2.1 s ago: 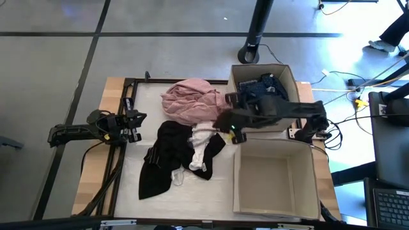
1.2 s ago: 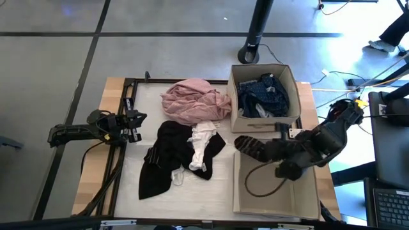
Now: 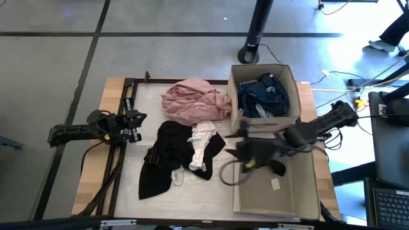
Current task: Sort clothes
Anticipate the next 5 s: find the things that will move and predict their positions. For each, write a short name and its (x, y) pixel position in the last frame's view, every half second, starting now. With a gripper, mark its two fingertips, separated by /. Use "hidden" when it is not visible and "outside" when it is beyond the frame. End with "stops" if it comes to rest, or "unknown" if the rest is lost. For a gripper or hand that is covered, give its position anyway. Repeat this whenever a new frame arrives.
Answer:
white sock with tag: (200, 149) (200, 149) (200, 149) (200, 149) (200, 148) (210, 147) (236, 139) (257, 131) (263, 141) (261, 153) (254, 165)
cream sock: (204, 131) (204, 131) (204, 131) (204, 131) (204, 131) (212, 137) (224, 148) (228, 153) stops
robot's left gripper: (147, 115)/(147, 115) (147, 115)/(147, 115) (147, 115)/(147, 115) (148, 115)/(148, 115) (150, 116)/(150, 116) (151, 117)/(151, 117) (154, 119)/(154, 119) (161, 126)/(161, 126) (160, 125)/(160, 125) (154, 119)/(154, 119) (151, 117)/(151, 117)
robot's right gripper: (224, 149)/(224, 137) (185, 150)/(183, 139) (183, 150)/(180, 141) (201, 171)/(195, 163) (197, 164)/(196, 161) (200, 152)/(200, 151) (247, 131)/(247, 131) (269, 119)/(269, 118) (271, 132)/(271, 132) (265, 147)/(265, 145) (252, 152)/(251, 140)

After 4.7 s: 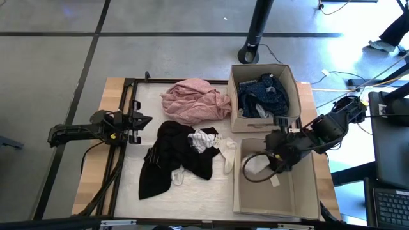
cream sock: (228, 153) (228, 153) (228, 153) (228, 153) hidden hidden (225, 153) (223, 147) (229, 145) (247, 152) (259, 157)
robot's right gripper: (265, 150)/(265, 144) (235, 150)/(234, 138) (217, 147)/(215, 137) (224, 151)/(221, 142) (228, 156)/(226, 148) (226, 153)/(226, 152) (225, 149)/(225, 149) (221, 142)/(221, 141) (234, 142)/(233, 141) (259, 146)/(259, 145) (271, 160)/(271, 159)

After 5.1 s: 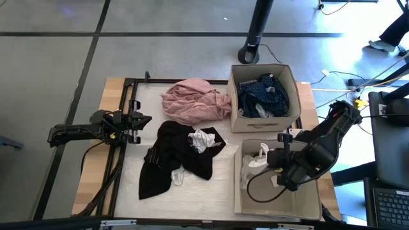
cream sock: (259, 158) (259, 167) (258, 171) stops
white striped sock: (203, 140) (203, 140) (203, 140) (203, 140) (203, 140) (203, 140) (203, 138) (219, 138) (247, 144) (259, 157) (257, 161)
robot's right gripper: (271, 159)/(271, 158) (270, 164)/(270, 154) (229, 154)/(228, 141) (205, 141)/(205, 130) (204, 142)/(202, 132) (205, 143)/(204, 135) (204, 139)/(204, 138) (218, 134)/(218, 133) (255, 140)/(255, 139) (266, 155)/(266, 154) (265, 158)/(265, 157)

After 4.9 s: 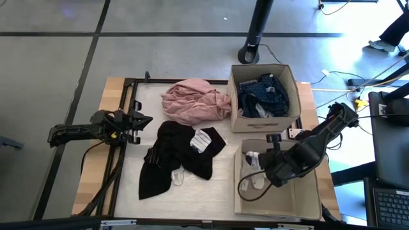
white striped sock: (201, 141) (201, 141) (201, 141) (201, 141) (201, 141) (201, 141) (201, 141) (200, 141) (201, 138) (211, 136) (232, 139)
robot's right gripper: (265, 159)/(265, 158) (266, 161)/(266, 154) (262, 161)/(262, 149) (231, 158)/(229, 146) (208, 144)/(206, 133) (204, 137)/(203, 128) (202, 140)/(201, 131) (201, 135)/(201, 134) (202, 135)/(202, 135) (212, 134)/(212, 134) (236, 132)/(236, 131)

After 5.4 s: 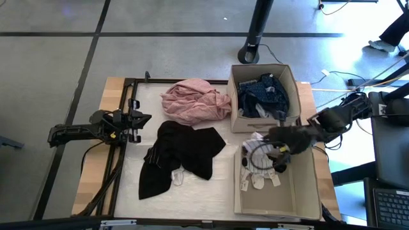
white striped sock: (256, 146) (265, 161) (259, 164) stops
black garment: (177, 157) (177, 157) (177, 157) (177, 157) (177, 157) (177, 157) (177, 157) (177, 157) (177, 153) (176, 147) (176, 146)
robot's right gripper: (261, 142)/(261, 141) (270, 156)/(270, 155) (268, 156)/(269, 150) (254, 172)/(252, 159) (232, 170)/(225, 154) (199, 163)/(193, 148) (186, 166)/(180, 155) (185, 156)/(180, 145) (184, 161)/(178, 150) (187, 119)/(184, 111) (191, 154)/(185, 144)

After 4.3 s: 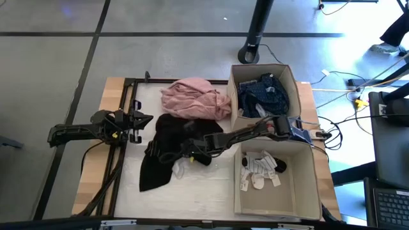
white ankle sock: (179, 167) (179, 167) (179, 166) (179, 166) (179, 166) (179, 166) (186, 158) (212, 146) (242, 142) (260, 146) (259, 154)
robot's right gripper: (187, 138)/(183, 128) (187, 131)/(182, 122) (195, 166)/(187, 156) (186, 162)/(182, 150) (185, 159)/(183, 151) (187, 155)/(187, 155) (192, 154)/(192, 154) (215, 142)/(215, 141) (247, 132)/(247, 131) (272, 143)/(272, 142) (274, 151)/(274, 146)

